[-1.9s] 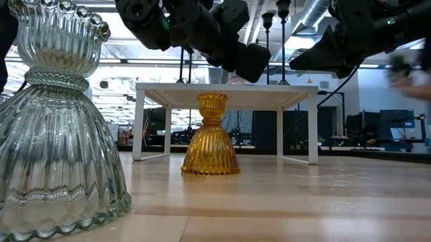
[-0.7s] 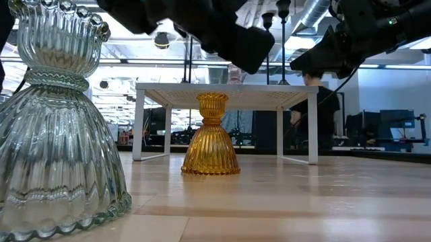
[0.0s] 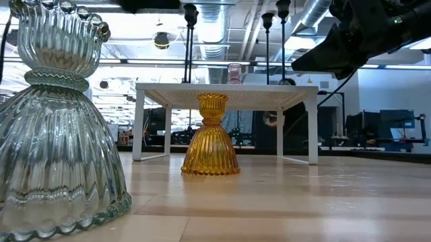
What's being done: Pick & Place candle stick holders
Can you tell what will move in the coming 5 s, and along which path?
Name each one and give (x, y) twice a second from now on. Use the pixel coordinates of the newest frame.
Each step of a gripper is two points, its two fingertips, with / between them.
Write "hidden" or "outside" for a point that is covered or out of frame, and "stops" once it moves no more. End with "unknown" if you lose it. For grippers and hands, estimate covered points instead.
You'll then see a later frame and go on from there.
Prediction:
robot's left gripper: (181, 8)/(181, 8) (147, 58)/(147, 58) (151, 101)/(151, 101) (148, 109)/(148, 109) (156, 101)/(148, 100) (195, 129)/(190, 131) (204, 128)/(199, 128) (204, 126)/(200, 126) (209, 124)/(204, 123) (214, 122)/(205, 118) (225, 107)/(218, 103)

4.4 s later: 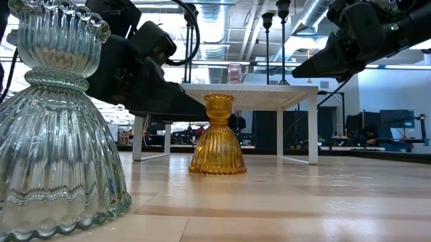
amber glass candlestick holder: (218, 135) (218, 135) (218, 135) (218, 135) (218, 135) (218, 131) (221, 94) (230, 46) (241, 50) (246, 57) (250, 64)
robot's left gripper: (213, 122)/(205, 118) (222, 112)/(214, 107) (226, 118)/(220, 117) (245, 136)/(243, 139) (245, 133)/(244, 133) (245, 132)/(245, 131) (246, 96)/(246, 91) (253, 30)/(257, 22) (251, 41)/(258, 35) (262, 56)/(269, 52) (258, 61)/(266, 58)

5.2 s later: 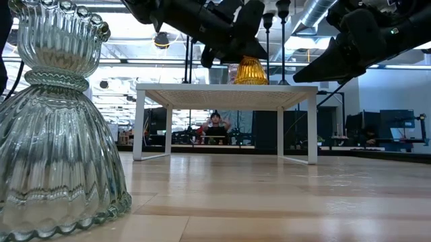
robot's left gripper: (258, 63)/(265, 60) (259, 67)/(266, 65) (256, 67)/(265, 64) (255, 67)/(266, 62) (257, 52)/(271, 46) (254, 5)/outside outside (188, 36)/(188, 36) (45, 43)/(45, 43) (66, 98)/(61, 98) (88, 123)/(59, 125)
robot's right gripper: (295, 79)/(295, 79) (295, 79)/(295, 79) (295, 80)/(295, 80) (295, 80)/(295, 80) (295, 80)/(295, 80) (296, 81)/(296, 81) (296, 81)/(296, 81) (296, 80)/(296, 80) (294, 77)/(294, 77) (291, 73)/(291, 73) (286, 78)/(286, 78)

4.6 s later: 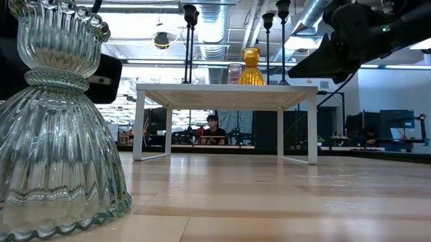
clear glass candlestick holder: (55, 126) (55, 126) (55, 126) (55, 126) (55, 126) (56, 126) (61, 126) (66, 126) (72, 126) (100, 91) (153, 50)
robot's left gripper: (69, 103)/(60, 103) (77, 121)/(36, 122) (109, 141)/(3, 139) (131, 96)/outside (137, 90)/outside (155, 146)/outside (162, 109)/(14, 69) (160, 109)/(19, 69) (142, 104)/(55, 79) (150, 88)/(100, 66) (183, 18)/(166, 2)

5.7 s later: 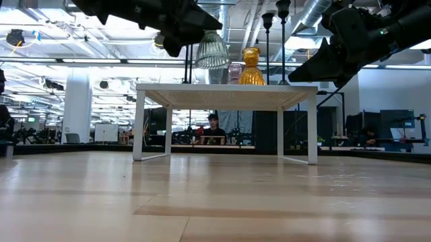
clear glass candlestick holder: (213, 44) (218, 65) (220, 69) (220, 69) (220, 69) (220, 69) (220, 68) (221, 67) stops
robot's left gripper: (218, 40)/(221, 32) (225, 69)/(230, 64) (224, 71)/(230, 66) (224, 71)/(230, 66) (225, 70)/(231, 64) (223, 72)/(233, 63) (225, 70)/(234, 60) (212, 62)/(220, 54) (206, 39)/(212, 32) (202, 19)/(205, 12) (206, 23)/(209, 17)

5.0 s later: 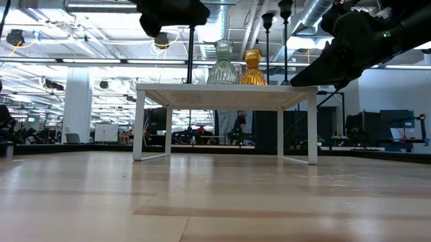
robot's left gripper: (206, 23)/(209, 17) (231, 30)/(232, 30) (230, 54)/(230, 54) (228, 60)/(228, 60) (228, 58)/(228, 58) (230, 26)/(230, 26) outside outside outside outside outside
robot's right gripper: (292, 83)/(292, 83) (292, 84)/(292, 84) (292, 84)/(292, 84) (292, 84)/(292, 84) (292, 84)/(292, 84) (292, 83)/(292, 83) (293, 82)/(293, 82) (294, 79)/(294, 79) (290, 70)/(290, 70) (289, 60)/(289, 60) outside

